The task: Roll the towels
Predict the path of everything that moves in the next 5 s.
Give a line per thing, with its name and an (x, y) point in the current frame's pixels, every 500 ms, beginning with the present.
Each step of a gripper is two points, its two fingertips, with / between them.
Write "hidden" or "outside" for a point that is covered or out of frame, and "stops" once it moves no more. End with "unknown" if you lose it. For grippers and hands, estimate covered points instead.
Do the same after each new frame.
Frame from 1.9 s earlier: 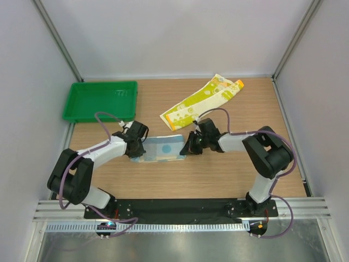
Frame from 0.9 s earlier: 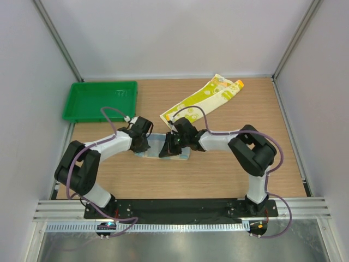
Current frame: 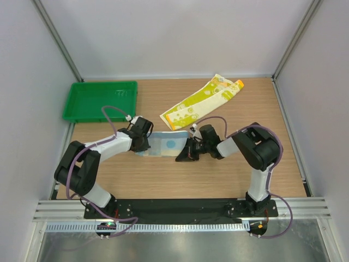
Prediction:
blue patterned towel: (162, 144) (162, 144) (162, 144) (162, 144) (162, 144) (159, 146) (156, 148) (157, 149) (158, 150) (160, 152) (163, 154)
robot's left gripper: (144, 149)/(144, 149) (132, 148)/(147, 145) (158, 135)/(175, 137) (183, 147)/(196, 151) (185, 150)/(191, 152) (181, 157)/(181, 157) (176, 160)/(176, 160) (179, 159)/(180, 159) (180, 159)/(180, 159) (179, 166)/(179, 167) (184, 167)/(184, 167)
robot's right gripper: (176, 160)/(177, 160) (181, 147)/(189, 148) (214, 139)/(229, 144) (228, 139)/(243, 146) (226, 140)/(242, 146) (207, 141)/(222, 148) (185, 141)/(196, 149) (181, 145)/(189, 151) (183, 148)/(185, 149) (185, 143)/(192, 146) (203, 132)/(213, 135)

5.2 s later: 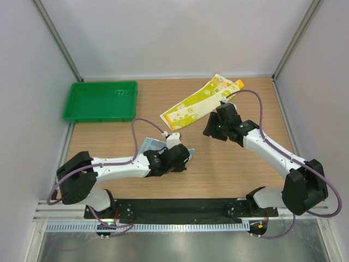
blue patterned towel: (165, 156) (162, 156) (159, 155) (159, 155) (157, 155) stops
robot's left gripper: (184, 164)/(184, 164) (169, 163)/(169, 163) (165, 163)/(166, 163) (165, 164)/(165, 164) (156, 166)/(160, 163) (160, 156)/(169, 156) (170, 159)/(179, 162) (165, 161)/(175, 165) (165, 168)/(175, 173) (163, 165)/(173, 170) (168, 167)/(169, 167)
robot's right gripper: (204, 133)/(213, 135) (191, 145)/(196, 146) (175, 155)/(176, 155) (168, 154)/(169, 154) (165, 153)/(165, 153) stops

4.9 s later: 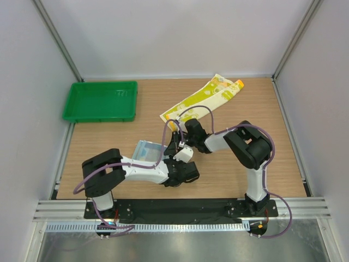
blue patterned towel: (155, 156) (158, 157) (161, 161) (162, 165) (158, 165) (153, 165) (153, 165) (158, 165) (164, 164) (171, 163) (173, 164)
robot's left gripper: (168, 166)/(169, 167) (171, 169)/(171, 170) (174, 173)/(174, 173) (172, 176)/(172, 176) (168, 175)/(169, 174) (165, 174)/(165, 173) (165, 173)/(166, 173) (165, 173)/(167, 171) (172, 174)/(178, 174) (177, 170)/(188, 176) (181, 171)/(192, 179)
robot's right gripper: (165, 153)/(165, 153) (172, 145)/(174, 145) (196, 133)/(202, 134) (191, 151)/(199, 154) (176, 159)/(186, 161) (169, 160)/(177, 161) (163, 161)/(168, 162) (170, 159)/(172, 159) (182, 158)/(184, 158) (185, 159)/(187, 160) (185, 160)/(187, 161)

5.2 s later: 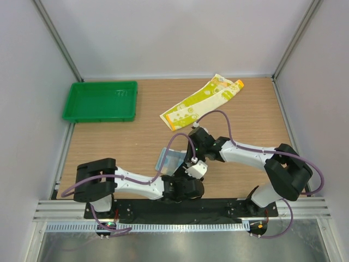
blue patterned towel: (173, 164) (173, 164) (173, 165) (174, 165) (175, 165) (169, 164) (166, 163) (164, 163) stops
robot's left gripper: (182, 173)/(191, 181) (181, 176)/(184, 179) (180, 178)/(183, 180) (179, 176)/(181, 177) (176, 175)/(177, 175) (170, 175)/(172, 174) (166, 173)/(167, 172) (167, 174)/(168, 172) (163, 172)/(164, 171) (152, 170)/(157, 168) (162, 165)/(169, 168)
robot's right gripper: (185, 161)/(188, 161) (185, 161)/(187, 162) (185, 163)/(188, 163) (189, 158)/(197, 160) (194, 144)/(205, 147) (188, 155)/(198, 158) (175, 159)/(183, 160) (167, 161)/(173, 162) stops

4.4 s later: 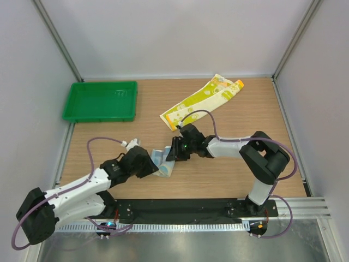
blue patterned towel: (162, 162) (162, 163) (162, 164) (162, 164) (161, 165) (163, 166) (170, 169) (172, 171) (168, 172) (164, 173) (161, 174)
robot's left gripper: (153, 171)/(158, 168) (161, 165)/(168, 167) (166, 167)/(174, 171) (165, 169)/(175, 174) (164, 172)/(172, 176) (166, 174)/(169, 175) (172, 177)/(174, 178) (170, 181)/(172, 181) (163, 180)/(164, 180) (157, 183)/(158, 181) (158, 184)/(159, 183)
robot's right gripper: (167, 160)/(171, 160) (166, 163)/(170, 163) (166, 163)/(170, 163) (165, 164)/(169, 164) (165, 164)/(169, 164) (166, 164)/(170, 164) (175, 165)/(184, 166) (187, 152)/(202, 155) (196, 140)/(210, 144) (178, 161)/(188, 162) (164, 167)/(172, 166)

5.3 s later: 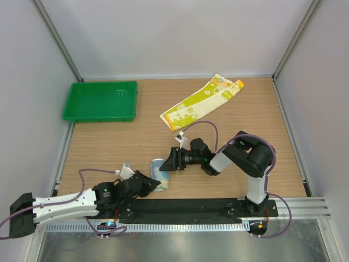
blue patterned towel: (159, 175) (159, 175) (161, 174) (162, 172) (162, 172) (161, 172) (162, 169) (161, 169) (151, 162) (132, 130) (113, 93)
robot's left gripper: (158, 184)/(159, 183) (152, 187)/(158, 181) (147, 183)/(157, 177) (155, 176)/(162, 172) (152, 176)/(164, 169) (150, 175)/(164, 169) (158, 172)/(165, 169) (161, 170)/(162, 170) (150, 165)/(151, 165) (134, 134)/(135, 134) (114, 94)/(114, 94)
robot's right gripper: (160, 169)/(165, 168) (161, 169)/(162, 169) (163, 168)/(165, 167) (163, 167)/(165, 166) (162, 166)/(164, 166) (161, 167)/(163, 166) (162, 164)/(164, 164) (159, 163)/(167, 161) (187, 140)/(198, 142) (191, 147)/(203, 149) (190, 147)/(201, 149)

